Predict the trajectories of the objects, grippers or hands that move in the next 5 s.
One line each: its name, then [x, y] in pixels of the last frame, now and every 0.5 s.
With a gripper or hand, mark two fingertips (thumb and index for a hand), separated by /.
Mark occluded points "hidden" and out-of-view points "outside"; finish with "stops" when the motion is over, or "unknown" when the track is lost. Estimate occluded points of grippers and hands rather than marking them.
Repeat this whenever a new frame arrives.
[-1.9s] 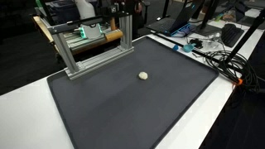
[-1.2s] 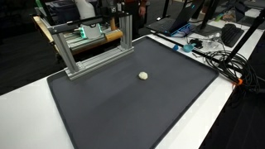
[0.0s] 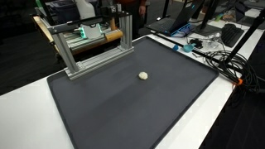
human hand: [140, 14]/[143, 17] [139, 13]/[142, 16] [139, 12]/[141, 15] [138, 12]/[141, 15] [143, 12]/[145, 15] [137, 11]/[139, 14] [133, 11]/[135, 14] stops
gripper: outside outside outside outside outside outside [104, 1]/outside [104, 2]/[118, 0] [104, 3]/[119, 1] [102, 8]/[117, 6] [104, 8]/[118, 6]

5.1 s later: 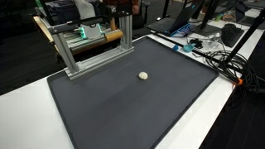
wooden hand roller: [113, 30] [113, 30] [114, 30] [115, 29] [115, 30] [115, 30] [115, 29] [119, 27] [123, 25] [129, 22] [133, 21]
human hand: [133, 12]/[135, 15] [133, 12]/[135, 15] [133, 12]/[135, 15] [133, 12]/[135, 15] [133, 12]/[135, 15] [133, 12]/[135, 15] [133, 12]/[135, 15] [134, 11]/[136, 14] [135, 10]/[137, 12] [136, 10]/[138, 12] [151, 16]/[153, 18]
gripper: [104, 8]/[118, 6] [104, 8]/[119, 6] [104, 9]/[118, 7] [107, 10]/[115, 9] [107, 10]/[115, 9] [108, 10]/[114, 8] [109, 11]/[115, 9] [109, 11]/[115, 10] [109, 11]/[115, 10] outside outside

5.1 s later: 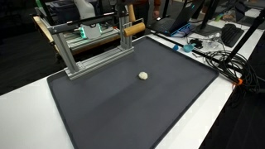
wooden hand roller: [133, 21] [138, 25] [140, 43] [142, 62] stops
gripper: outside outside [148, 24]/[154, 21] [139, 45]/[146, 42] [139, 47]/[146, 44] [139, 50]/[146, 47] [140, 52]/[147, 50] [135, 46]/[142, 44] [137, 44]/[145, 41] [141, 47]/[148, 44] [141, 51]/[149, 49]

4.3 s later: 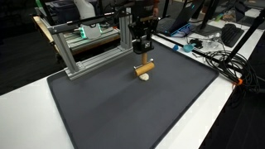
wooden hand roller: [144, 62] [143, 63] [142, 64] [142, 65] [144, 65] [145, 67] [147, 69] [149, 73] [151, 75] [148, 71] [149, 72]
gripper: [140, 46]/[148, 44] [141, 50]/[149, 48] [141, 52]/[149, 50] [138, 48]/[146, 46] [140, 48]/[149, 46] [143, 52]/[150, 50] [144, 53]/[152, 51] [148, 56]/[156, 55] [149, 60]/[158, 59] [144, 53]/[153, 51] [146, 54]/[153, 52]

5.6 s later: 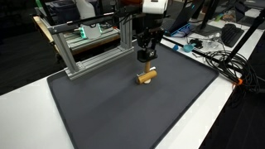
wooden hand roller: [147, 70] [145, 69] [138, 65] [136, 65] [145, 60] [148, 64] [146, 70] [145, 70] [138, 69] [132, 67] [132, 66]
gripper: [145, 55]/[152, 52] [144, 53]/[150, 51] [139, 52]/[146, 50] [135, 51]/[141, 49] [144, 42]/[149, 39] [149, 44]/[153, 40] [147, 55]/[151, 52] [146, 54]/[150, 51] [145, 53]/[149, 51] [135, 57]/[140, 53] [134, 56]/[140, 52]

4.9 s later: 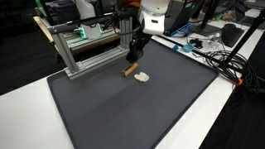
wooden hand roller: [131, 66] [138, 65] [144, 70] [146, 70] [148, 71] [150, 72] [153, 73] [155, 71] [154, 66] [150, 70] [142, 71]
gripper: [133, 56]/[138, 52] [137, 53]/[143, 49] [144, 57]/[150, 54] [147, 57]/[153, 54] [149, 57]/[156, 54] [151, 58]/[158, 55] [155, 60]/[161, 57] [159, 59]/[164, 54] [156, 40]/[159, 35] [152, 48]/[153, 44] [144, 54]/[141, 49]

